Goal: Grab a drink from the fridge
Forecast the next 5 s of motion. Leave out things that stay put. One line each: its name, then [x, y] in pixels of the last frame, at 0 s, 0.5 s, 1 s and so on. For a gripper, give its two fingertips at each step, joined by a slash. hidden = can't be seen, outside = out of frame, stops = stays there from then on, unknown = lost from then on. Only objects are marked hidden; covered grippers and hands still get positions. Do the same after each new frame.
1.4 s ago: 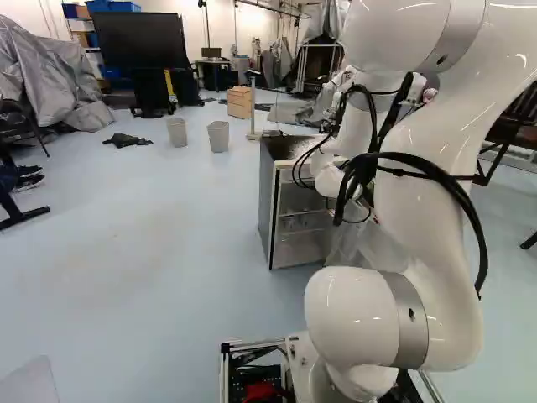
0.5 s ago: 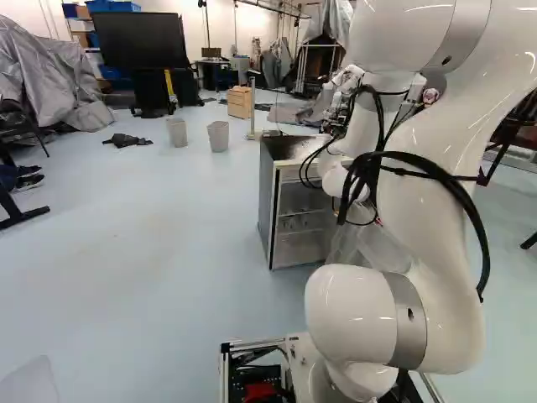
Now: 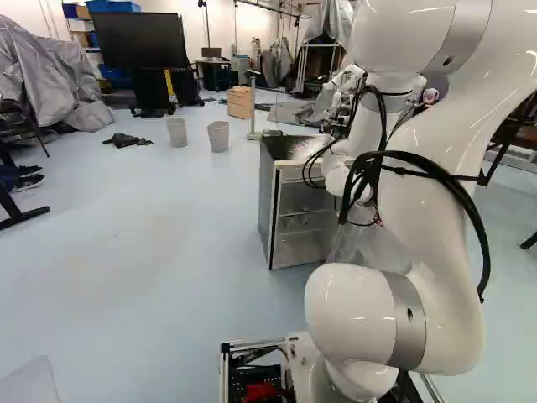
robot's right gripper: [372, 191]/[398, 215] [369, 194]/[400, 213] [368, 195]/[400, 213] [371, 197]/[402, 216] [374, 198]/[404, 216] [373, 199]/[404, 218] [383, 205]/[396, 212] [382, 205]/[394, 212] [380, 203]/[392, 210] [375, 197]/[388, 203] [368, 190]/[382, 195]

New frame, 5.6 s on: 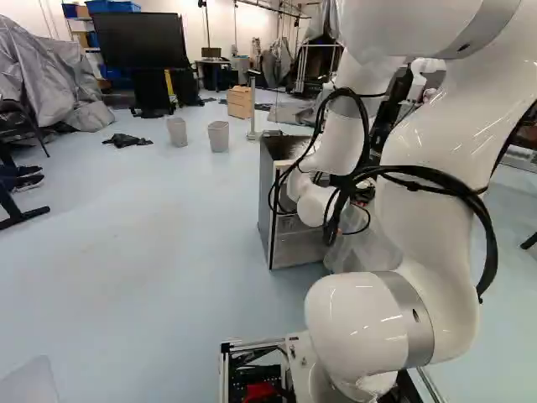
robot's right gripper: [356, 184]/[370, 187] [347, 184]/[361, 187] [338, 183]/[352, 186] [334, 176]/[348, 179] [329, 176]/[343, 180] [319, 170]/[333, 173] [308, 164]/[322, 166] [296, 158]/[310, 159] [292, 150]/[305, 151] [292, 142]/[306, 142] [292, 145]/[304, 146]

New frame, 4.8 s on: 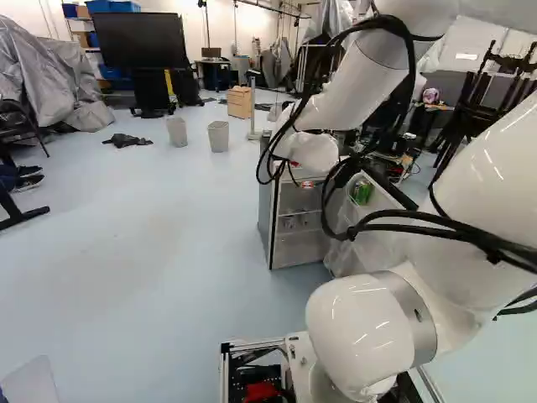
robot's right gripper: [292, 144]/[305, 145] [292, 143]/[304, 144] [293, 141]/[305, 141] [292, 140]/[303, 140] [292, 142]/[303, 142] [293, 141]/[304, 141] [293, 141]/[304, 141] [292, 142]/[304, 141] [290, 143]/[306, 142] [285, 145]/[315, 143] [295, 148]/[327, 147]

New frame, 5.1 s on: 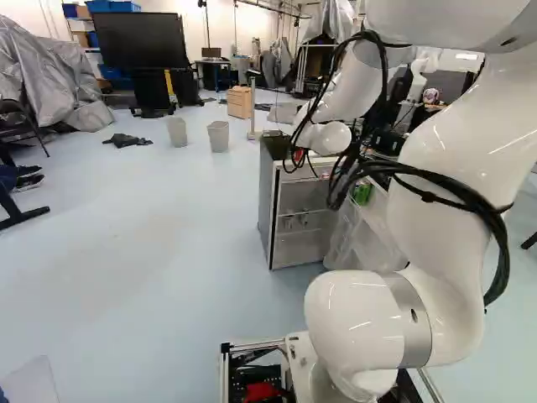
robot's right gripper: [298, 148]/[329, 147] [312, 144]/[345, 145] [327, 145]/[362, 149] [341, 145]/[377, 155] [354, 146]/[390, 160] [367, 150]/[402, 167] [379, 155]/[414, 175] [388, 160]/[420, 184] [400, 164]/[431, 191] [412, 169]/[444, 199] [411, 178]/[441, 208]

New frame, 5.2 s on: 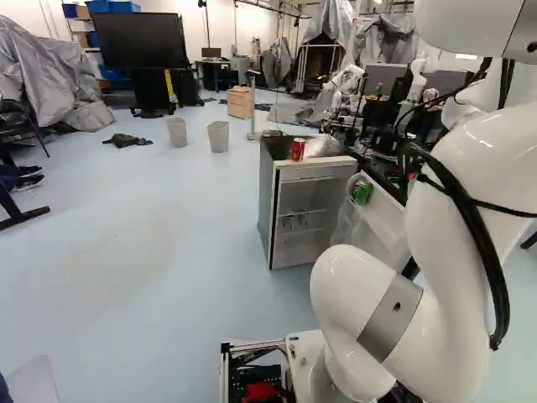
mini fridge door: [375, 234] [375, 234] [375, 234] [375, 234] [372, 235] [368, 236] [364, 236] [359, 236] [353, 236] [345, 235] [336, 234]
green soda can: [362, 193] [362, 193] [362, 193] [362, 193] [360, 193] [358, 193] [356, 192] [354, 190] [351, 189] [348, 188] [345, 186]
robot's right gripper: [409, 181]/[439, 211] [405, 189]/[434, 219] [403, 194]/[431, 224] [401, 195]/[429, 225] [397, 195]/[426, 225] [394, 195]/[422, 225] [389, 196]/[417, 225] [382, 196]/[411, 225] [375, 195]/[403, 224] [367, 195]/[396, 223] [358, 193]/[387, 220]

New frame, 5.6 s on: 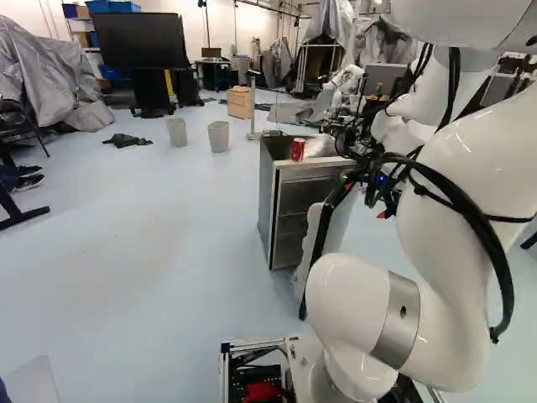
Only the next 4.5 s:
mini fridge door: [326, 233] [323, 232] [321, 231] [319, 230] stops
robot's right gripper: [346, 191]/[375, 216] [341, 190]/[370, 214] [344, 190]/[373, 214] [348, 198]/[381, 222] [348, 210]/[384, 227] [348, 218]/[385, 227] [341, 219]/[376, 217] [331, 211]/[361, 203] [324, 210]/[354, 200] [318, 207]/[346, 196]

